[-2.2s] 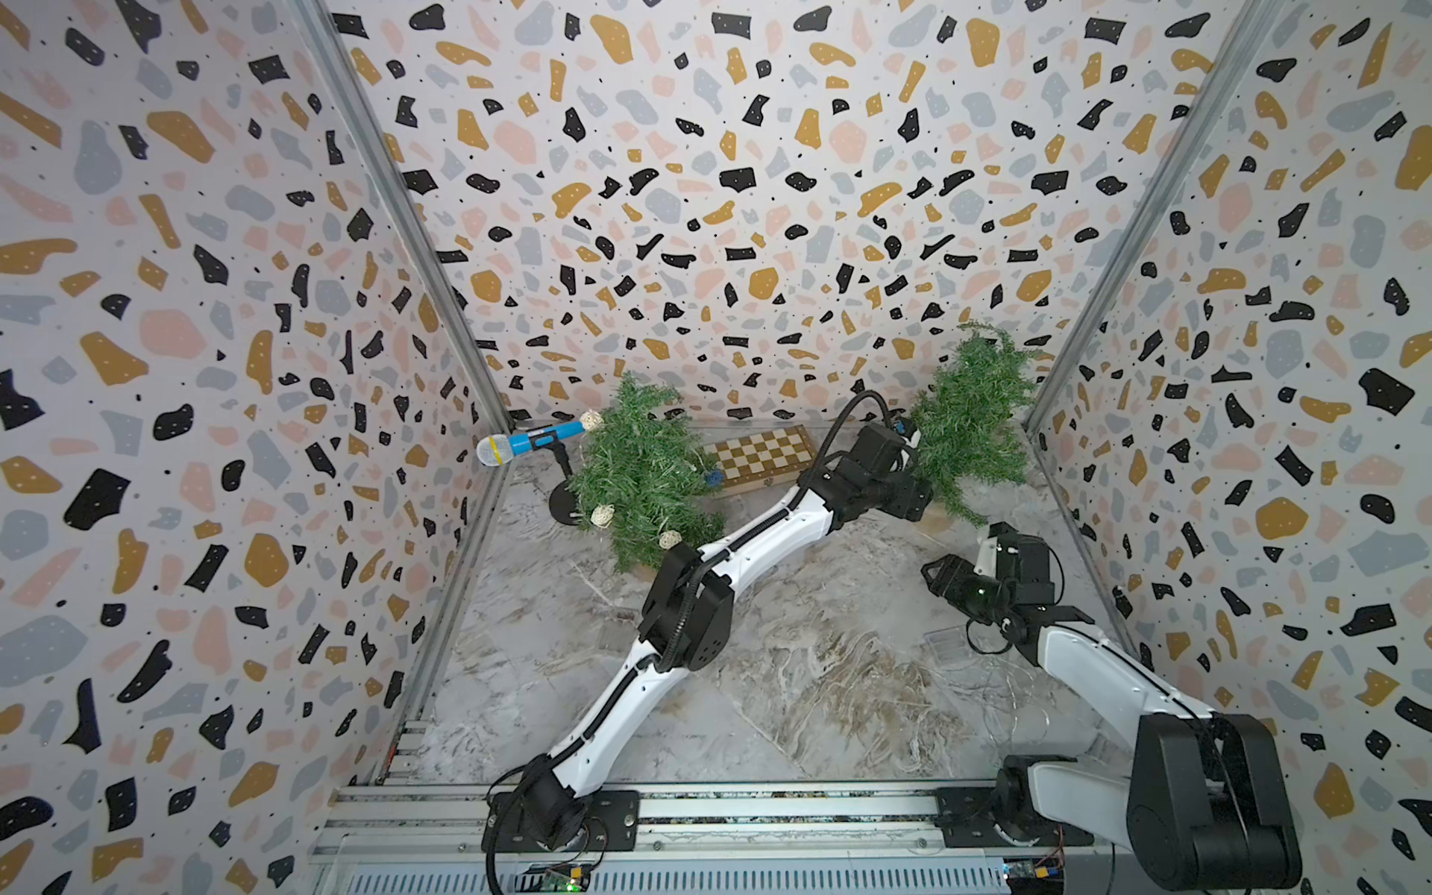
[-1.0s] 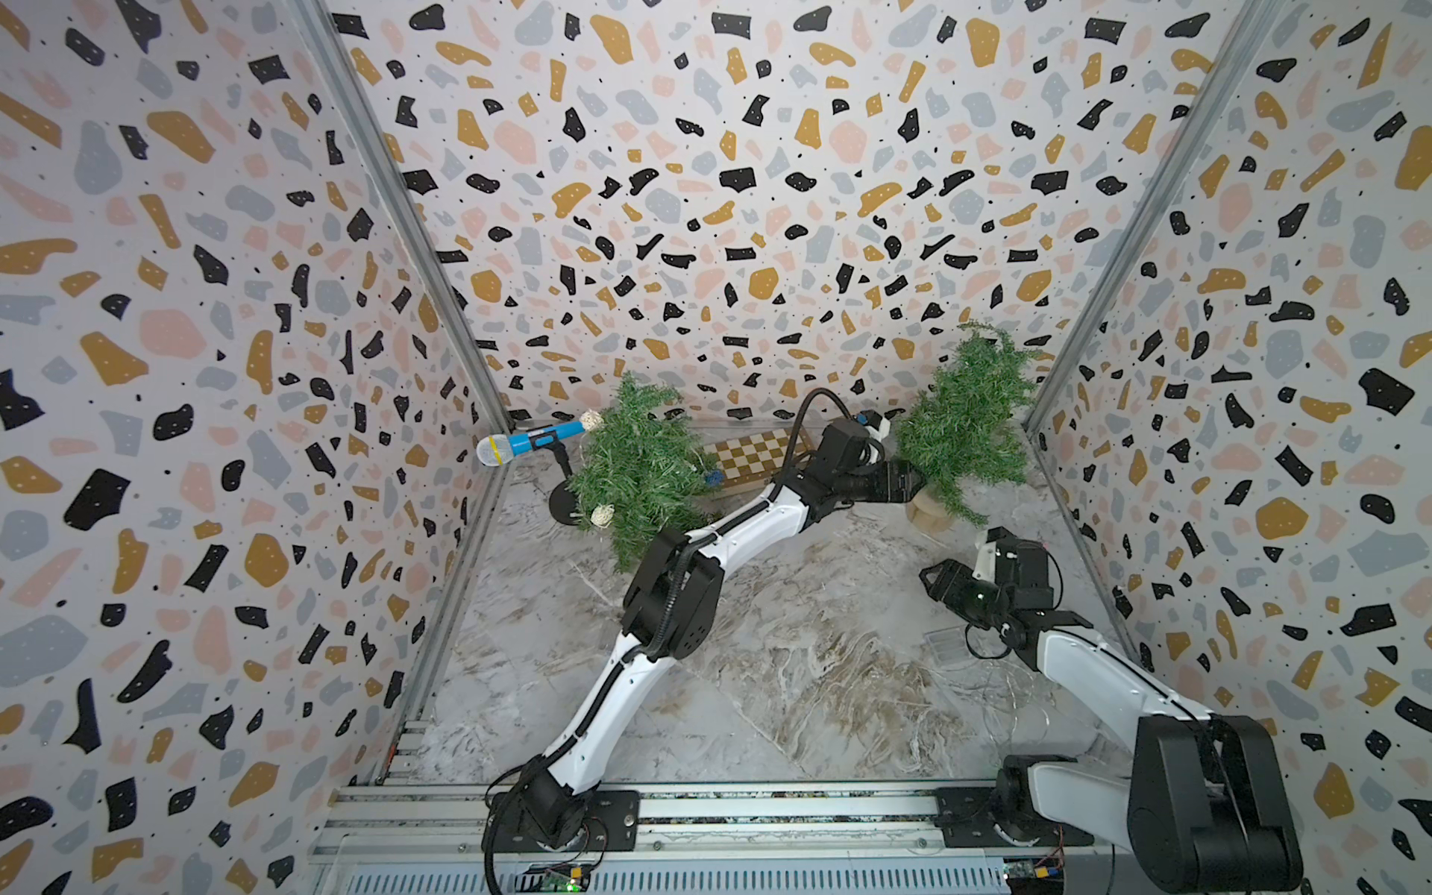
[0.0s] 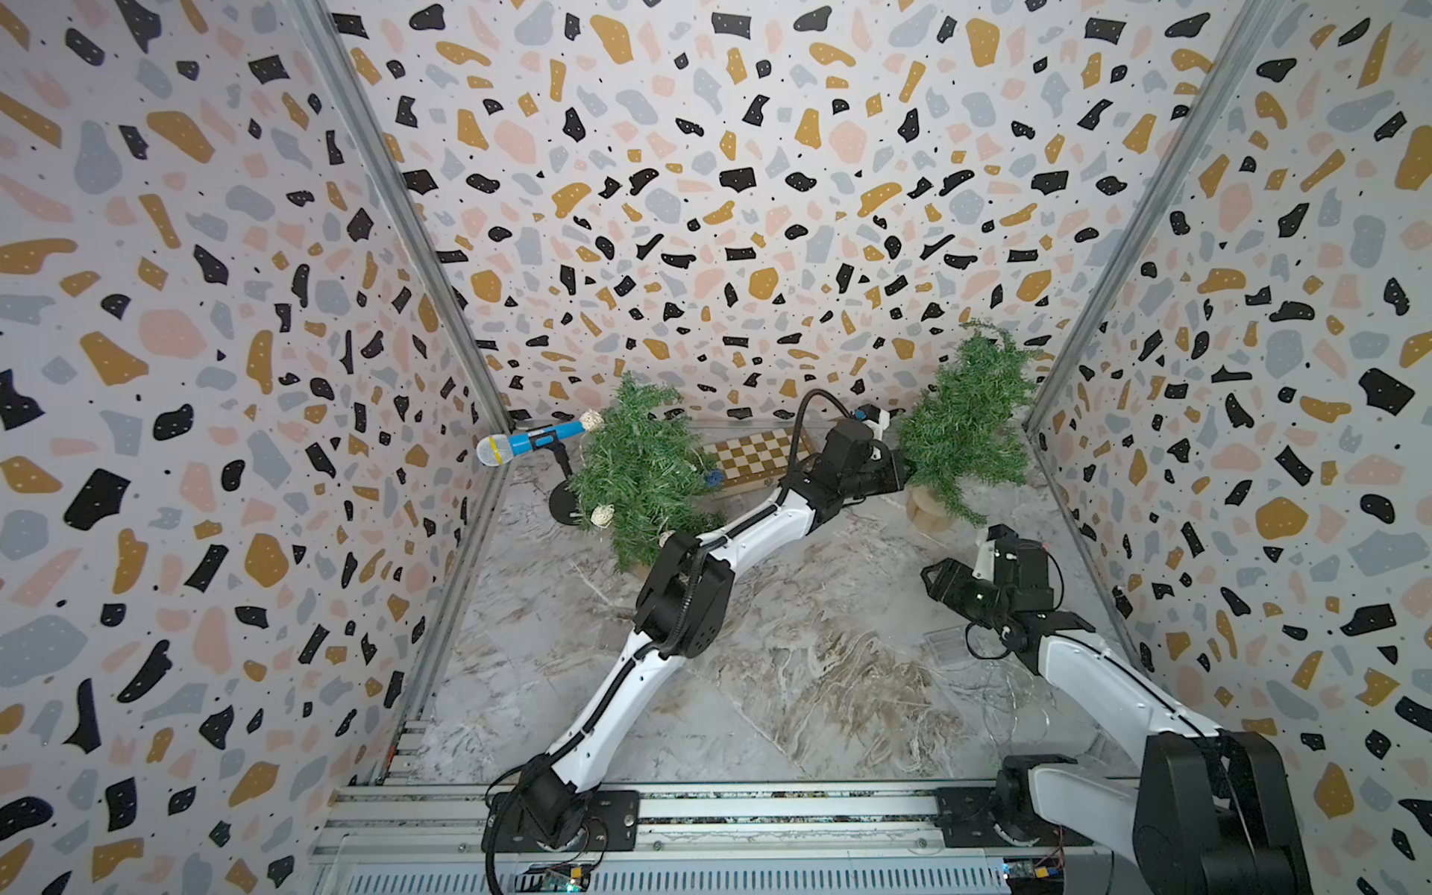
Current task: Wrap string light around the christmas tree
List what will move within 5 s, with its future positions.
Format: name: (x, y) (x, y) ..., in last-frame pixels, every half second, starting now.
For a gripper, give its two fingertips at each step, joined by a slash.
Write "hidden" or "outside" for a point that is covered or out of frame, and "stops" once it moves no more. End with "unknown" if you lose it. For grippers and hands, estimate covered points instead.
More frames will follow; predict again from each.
small green christmas tree: (964, 425) (944, 436) (922, 460) (921, 467) (920, 471) stops
robot's left gripper: (923, 471)/(923, 471) (902, 479)/(902, 479) (877, 503)/(877, 503) (872, 511)/(877, 510) (858, 526)/(882, 521) (844, 522)/(875, 517) (827, 539)/(860, 540) (820, 547)/(853, 552) stops
robot's right gripper: (923, 573)/(949, 588) (936, 567)/(964, 583) (951, 560)/(979, 578) (953, 592)/(991, 617) (984, 591)/(1022, 618) (942, 607)/(983, 625) (989, 606)/(1028, 635) (1006, 636)/(1044, 671) (998, 655)/(1015, 674) (1002, 637)/(1016, 651) (984, 660)/(1004, 680)

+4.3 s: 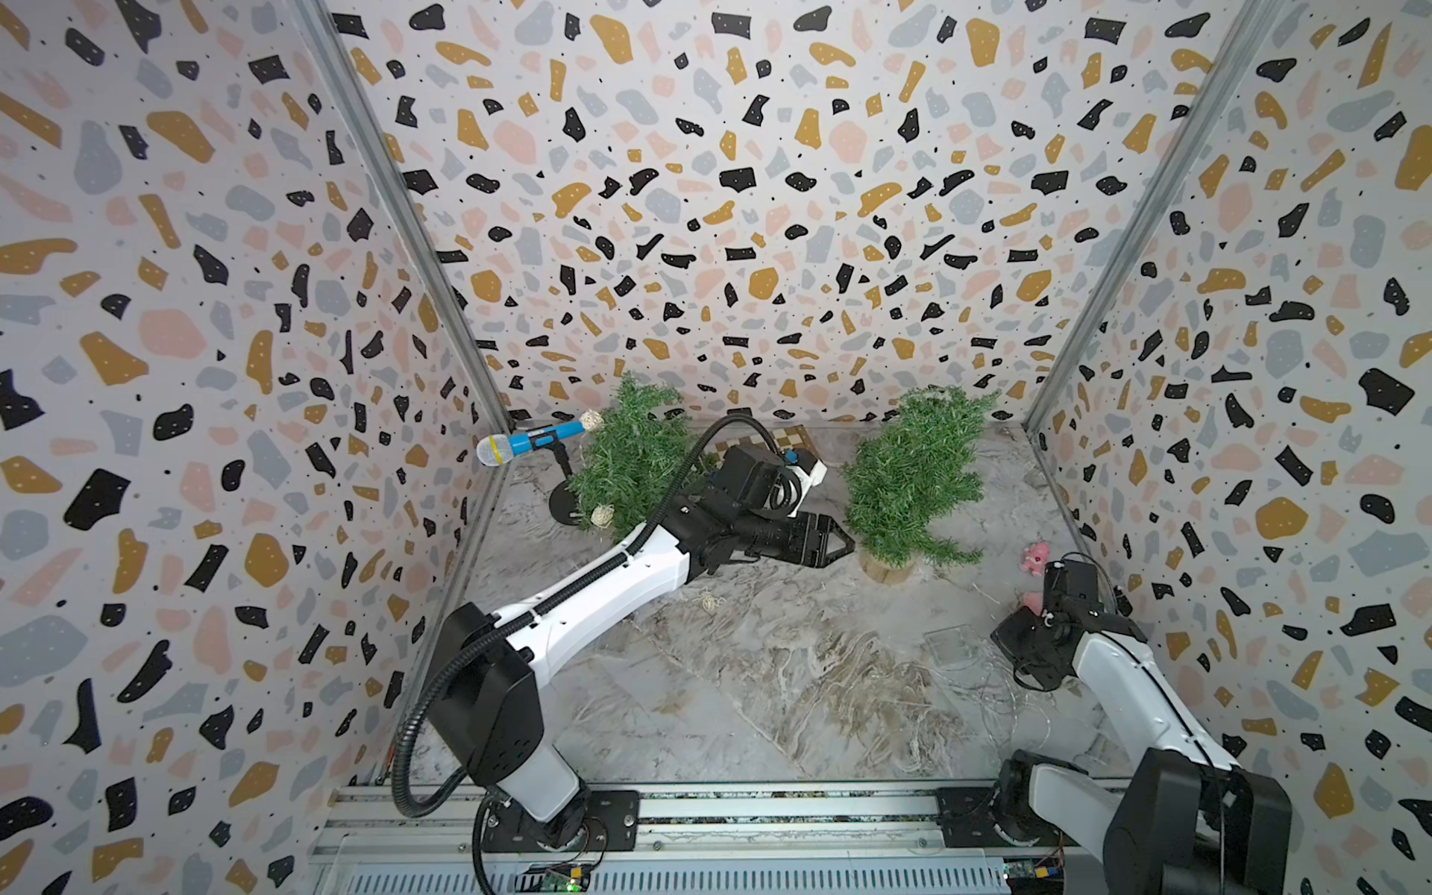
clear wire string light: (967, 682) (967, 682) (967, 682) (965, 682) (963, 680) (958, 680) (954, 669) (951, 638) (934, 627) (913, 623) (891, 620)
robot's left gripper: (821, 542)/(853, 548) (821, 544)/(853, 550) (814, 572)/(847, 585) (833, 666)/(861, 701) (876, 667)/(895, 693) (892, 688)/(893, 689) (849, 659)/(868, 690) (892, 624)/(920, 661) (886, 560)/(913, 591) (868, 568)/(868, 568) (828, 545)/(856, 571)
robot's right gripper: (1006, 652)/(1007, 653) (980, 658)/(1008, 687) (997, 654)/(997, 654) (1000, 607)/(1001, 608) (994, 596)/(995, 597) (990, 591)/(991, 592) (984, 564)/(984, 564) (970, 520)/(971, 520) (916, 470)/(916, 470) (883, 474)/(883, 474) (824, 504)/(824, 504)

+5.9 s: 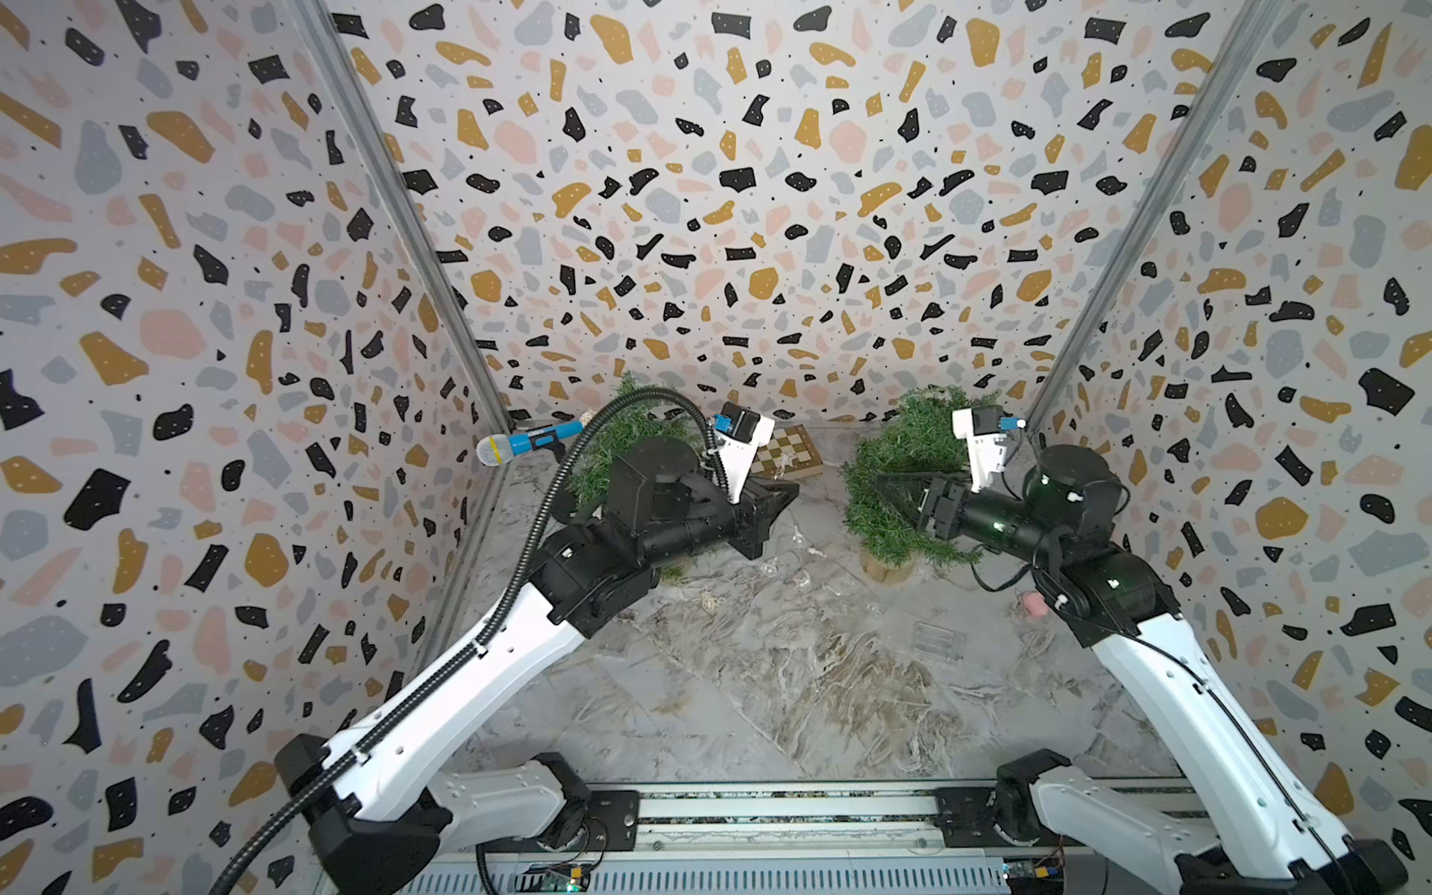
clear wire string light: (855, 588) (808, 566) (801, 566) (792, 560) (799, 568) (786, 565) (774, 546) (779, 533) (783, 541) (792, 550) (801, 559)
robot's left gripper: (797, 490)/(798, 490) (787, 454)/(787, 455) (793, 471)/(794, 472) (740, 452)/(740, 452) (777, 494)/(777, 494) (704, 424)/(704, 425) (750, 380)/(751, 380) (758, 387)/(759, 387) (752, 417)/(752, 418) (777, 486)/(802, 499) (802, 475)/(803, 475)
robot's right gripper: (875, 481)/(896, 478) (835, 577)/(863, 551) (776, 563)/(802, 533) (803, 539)/(806, 536) (831, 540)/(833, 537) (852, 550)/(873, 536) (805, 578)/(840, 549) (748, 524)/(770, 510) (796, 485)/(797, 484) (790, 431)/(791, 430) (777, 454)/(778, 453)

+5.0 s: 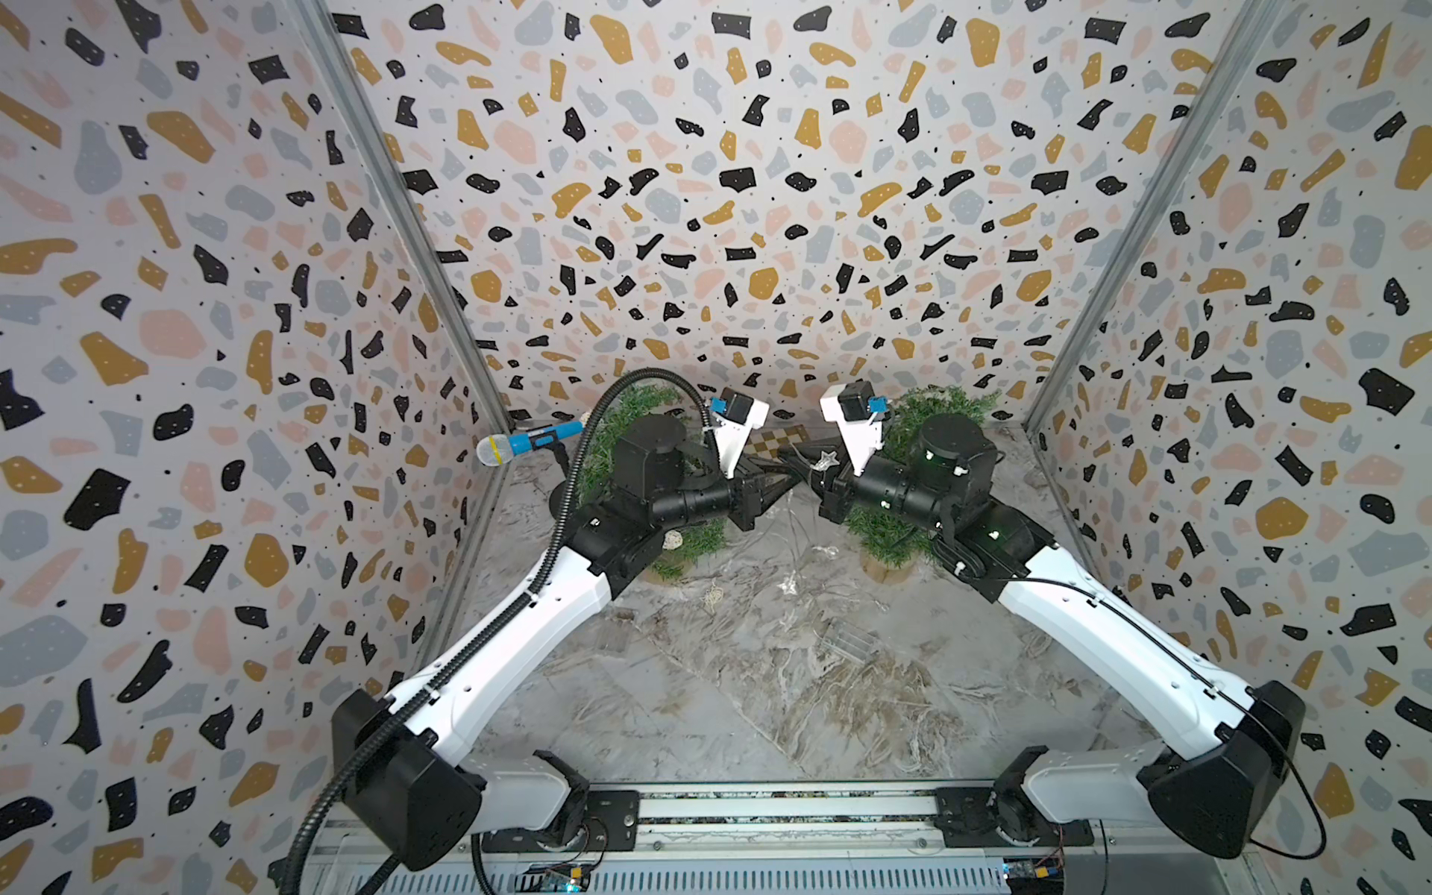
clear wire string light: (801, 559) (783, 545) (776, 549) (770, 552) (767, 554) (772, 552) (772, 546) (776, 520) (779, 494) (779, 479) (800, 471)
robot's left gripper: (802, 475)/(803, 475) (755, 415)/(756, 415) (762, 435)/(763, 435) (744, 434)/(744, 435) (751, 443)/(752, 444) (760, 453)/(761, 453) (735, 447)/(735, 447) (721, 418)/(722, 418) (707, 399)/(708, 399) (666, 355)/(666, 355) (740, 331)/(741, 332)
robot's right gripper: (777, 454)/(778, 453) (808, 540)/(826, 519) (772, 581)/(792, 551) (774, 552)/(775, 551) (756, 535)/(780, 512) (751, 528)/(756, 524) (811, 521)/(812, 521) (840, 465)/(841, 464) (868, 362)/(869, 361) (872, 346)/(873, 346) (903, 284)/(905, 284)

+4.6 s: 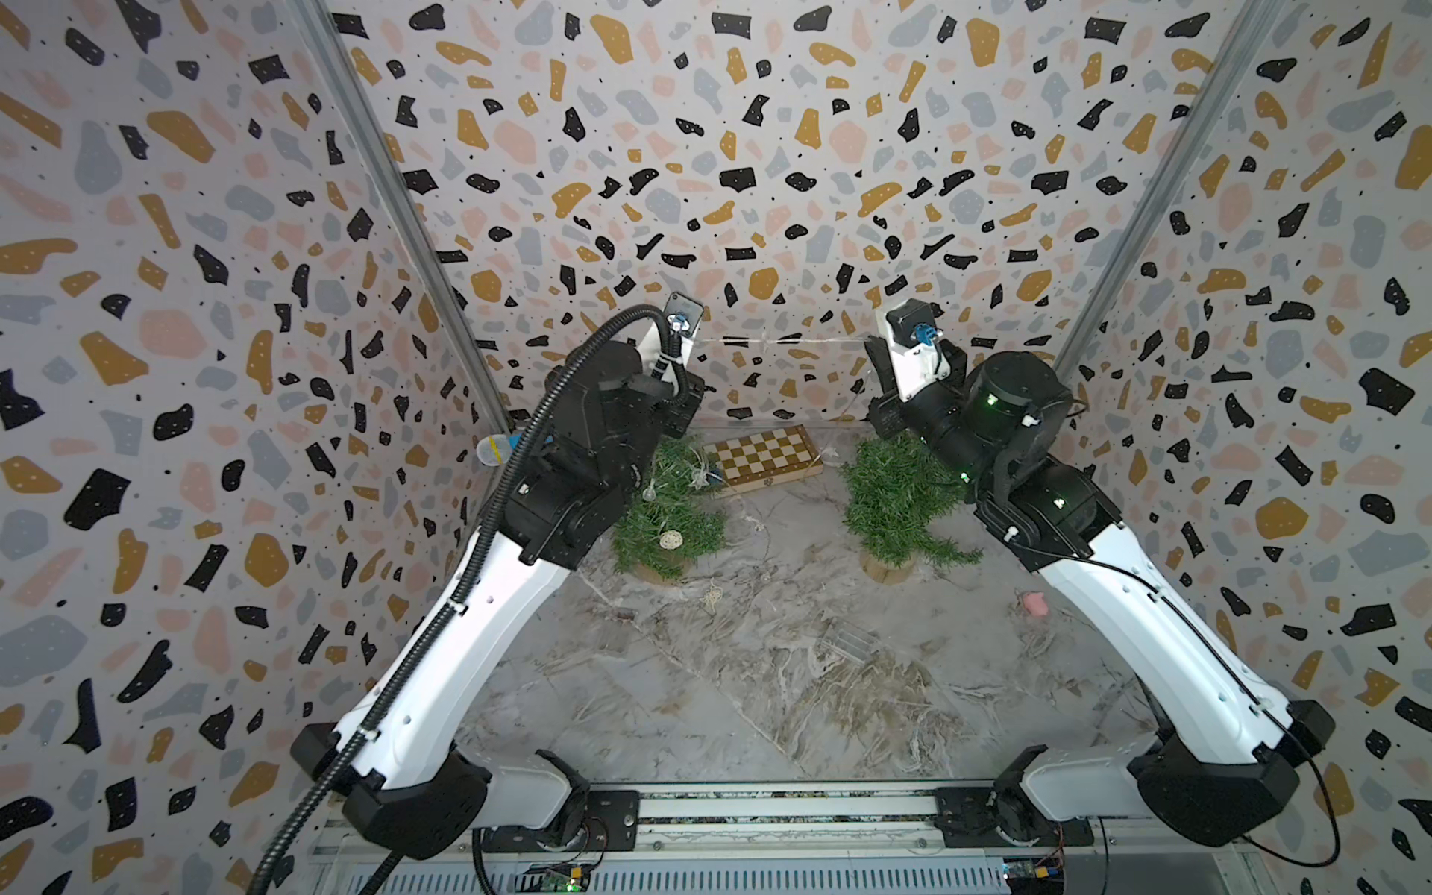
clear wire string light: (779, 477) (805, 470) (810, 492) (813, 506) (831, 468) (851, 405) (850, 358) (846, 351) (836, 353) (852, 354) (884, 356)
robot's left gripper: (667, 344)/(667, 344) (759, 324)/(760, 324) (814, 346)/(814, 346) (828, 368)/(828, 368) (691, 375)/(733, 387) (763, 461)/(793, 477) (787, 538)/(814, 554) (811, 546)/(837, 562) (839, 479)/(866, 501) (874, 495)/(875, 496) (819, 447)/(820, 447)
robot's right gripper: (870, 341)/(871, 340) (888, 316)/(889, 315) (805, 437)/(816, 423) (780, 421)/(782, 419) (810, 347)/(811, 346) (837, 230)/(838, 229) (832, 206)/(833, 206) (825, 203)/(825, 202) (808, 210)/(808, 209) (813, 214)/(814, 213) (885, 195)/(886, 194)

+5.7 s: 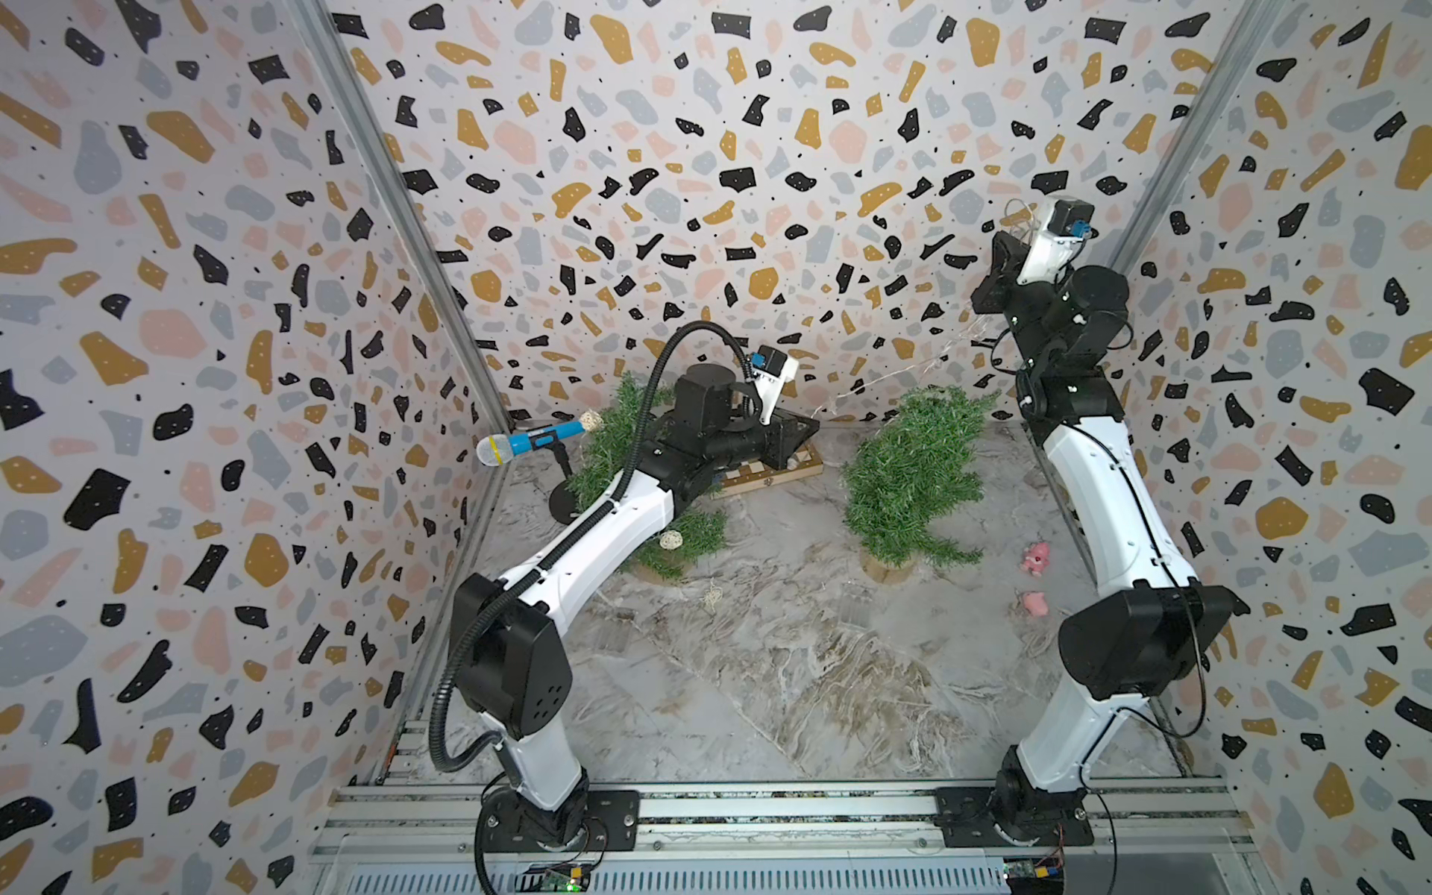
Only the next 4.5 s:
clear wire string light: (929, 358) (951, 376) (957, 387) (980, 454) (963, 467) (949, 478) (939, 488) (933, 493) stops
robot's left gripper: (820, 427)/(821, 427) (835, 392)/(835, 392) (883, 346)/(884, 346) (926, 434)/(926, 434) (827, 533)/(828, 534) (714, 480)/(714, 480) (718, 500)/(719, 500) (722, 513)/(722, 513) stops
robot's right gripper: (999, 234)/(1000, 234) (1077, 254)/(1078, 255) (1113, 308)/(1114, 308) (1104, 393)/(1106, 393) (1056, 422)/(1094, 441) (1009, 445)/(1050, 460) (983, 509)/(1004, 520) (941, 498)/(951, 509) (951, 512)/(959, 521) (940, 512)/(949, 524)

